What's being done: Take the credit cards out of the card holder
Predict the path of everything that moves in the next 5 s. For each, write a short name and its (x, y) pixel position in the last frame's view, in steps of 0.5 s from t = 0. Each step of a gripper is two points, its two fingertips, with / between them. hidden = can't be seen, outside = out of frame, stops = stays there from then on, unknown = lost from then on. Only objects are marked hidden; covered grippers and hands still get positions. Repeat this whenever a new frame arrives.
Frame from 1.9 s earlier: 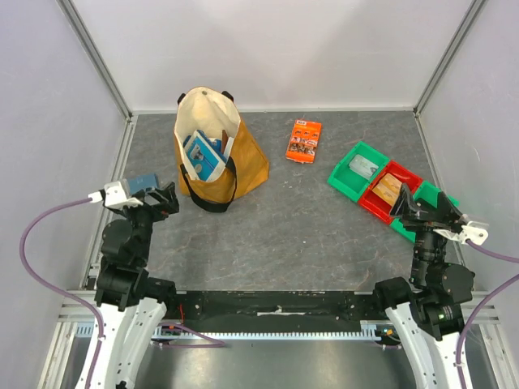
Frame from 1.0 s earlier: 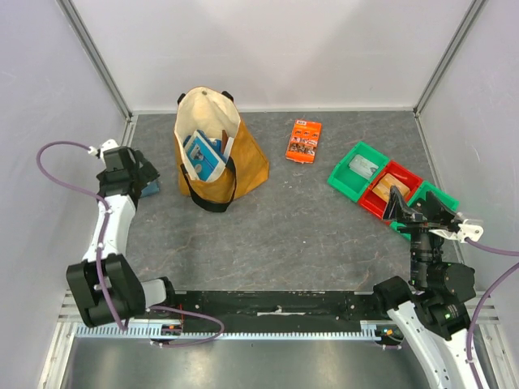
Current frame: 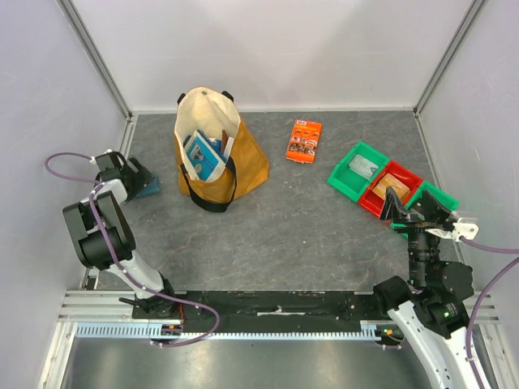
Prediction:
blue card holder: (144, 186) (144, 186) (145, 185) (149, 183) (152, 180) (155, 179) (156, 179) (163, 200) (211, 222) (262, 246) (296, 238)
robot's left gripper: (135, 194)/(152, 179) (126, 194)/(143, 179) (132, 192)/(148, 177) (144, 195)/(156, 179) (137, 195)/(145, 181) (142, 190)/(145, 183) (144, 185)/(144, 185) (150, 200)/(150, 200) (201, 217)/(201, 217) (255, 240)/(255, 240) (291, 227)/(291, 227)
robot's right gripper: (389, 186)/(422, 187) (389, 186)/(421, 187) (388, 186)/(420, 187) (388, 186)/(421, 187) (388, 186)/(421, 187) (388, 186)/(421, 187) (388, 186)/(421, 187) (387, 186)/(419, 187) (374, 183)/(406, 178) (335, 196)/(360, 184) (317, 208)/(339, 200)

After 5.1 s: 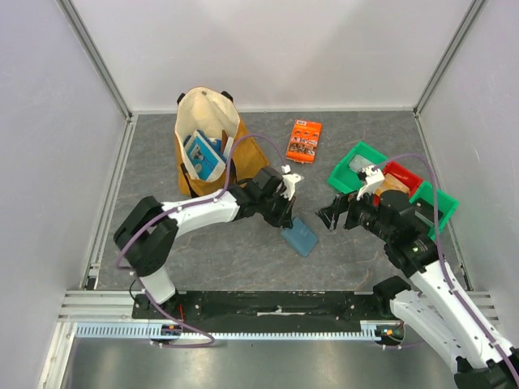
blue card holder: (299, 237) (282, 206) (295, 244) stops
robot's left gripper: (291, 226)/(291, 226) (282, 203)/(282, 203) (303, 251)/(306, 257) (290, 235)/(307, 251) (269, 236)/(286, 241) (276, 243)/(287, 245) (276, 247)/(286, 247) (272, 242)/(283, 241) (280, 239)/(281, 239) stops
robot's right gripper: (316, 210)/(338, 202) (328, 205)/(351, 201) (358, 198)/(383, 201) (343, 205)/(368, 207) (319, 225)/(335, 227) (307, 234)/(316, 235) (293, 233)/(304, 231) (289, 238)/(303, 232) (290, 238)/(302, 232) (296, 234)/(309, 228) (307, 228)/(307, 228)

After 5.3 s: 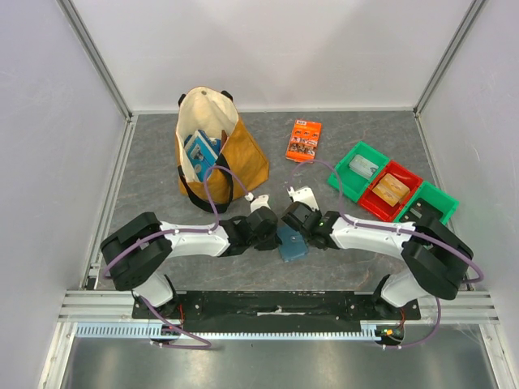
blue card holder: (292, 243) (291, 243) (290, 244) (289, 245) (288, 245) (285, 245) (283, 246) stops
robot's left gripper: (279, 242)/(279, 242) (279, 242)/(279, 242) (278, 243)/(278, 243) (277, 244)/(277, 244) (275, 243)/(275, 243) (271, 246)/(271, 246) (271, 245)/(271, 245) (273, 243)/(273, 243) (270, 240)/(270, 240) (265, 237)/(271, 238) (272, 233)/(294, 243)
robot's right gripper: (314, 230)/(314, 230) (289, 233)/(297, 230) (288, 236)/(297, 232) (290, 241)/(298, 237) (291, 236)/(291, 236) (305, 231)/(305, 231) (308, 235)/(315, 234) (286, 233)/(308, 231) (299, 236)/(304, 236) (301, 243)/(301, 243) (299, 244)/(299, 244)

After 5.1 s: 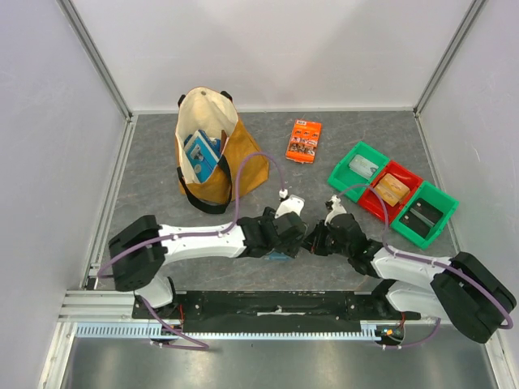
robot's left gripper: (273, 234)/(294, 244) (276, 241)/(297, 254) (271, 243)/(285, 253) (274, 236)/(275, 236) (250, 236)/(250, 236) (257, 242)/(257, 242) (259, 243)/(259, 243) (260, 244)/(260, 244) (261, 237)/(270, 239) (277, 235)/(277, 235) (268, 242)/(268, 242)
robot's right gripper: (299, 244)/(299, 244) (300, 245)/(300, 245) (300, 245)/(300, 245) (300, 246)/(300, 246) (305, 246)/(305, 246) (297, 224)/(306, 223) (297, 228)/(300, 227) (291, 244)/(292, 244) (277, 234)/(278, 234) (275, 236)/(276, 236) (288, 227)/(296, 225)

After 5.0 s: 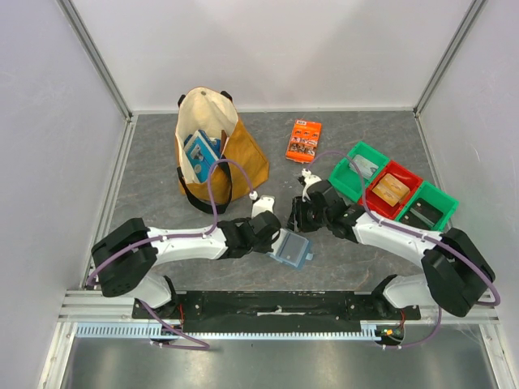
blue card holder: (285, 246) (285, 247) (285, 247) (285, 247) (285, 248) (285, 248) (280, 250) (276, 251) stops
robot's left gripper: (269, 242)/(269, 242) (269, 244)/(269, 244) (269, 244)/(269, 244) (270, 244)/(270, 244) (270, 244)/(270, 244) (270, 244)/(270, 244) (268, 246)/(268, 246) (264, 244)/(264, 244) (263, 248)/(263, 248) stops
robot's right gripper: (287, 226)/(294, 224) (292, 232)/(304, 230) (292, 234)/(305, 232) (294, 237)/(303, 235) (296, 238)/(302, 237) (294, 235)/(299, 234) (287, 234)/(290, 233) (275, 229)/(279, 228) (280, 229)/(288, 227) (284, 237)/(293, 234) (287, 244)/(295, 241)

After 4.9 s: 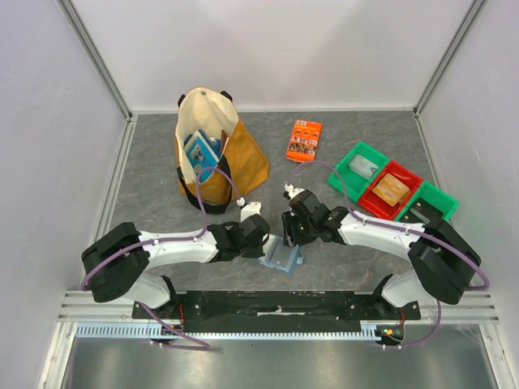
robot's right gripper: (285, 242)/(294, 240) (288, 245)/(296, 243) (286, 241)/(294, 238) (288, 243)/(294, 241) (290, 243)/(291, 242) (287, 242)/(290, 241) (286, 245)/(293, 243) (283, 249)/(288, 247) (275, 247)/(280, 246) stops

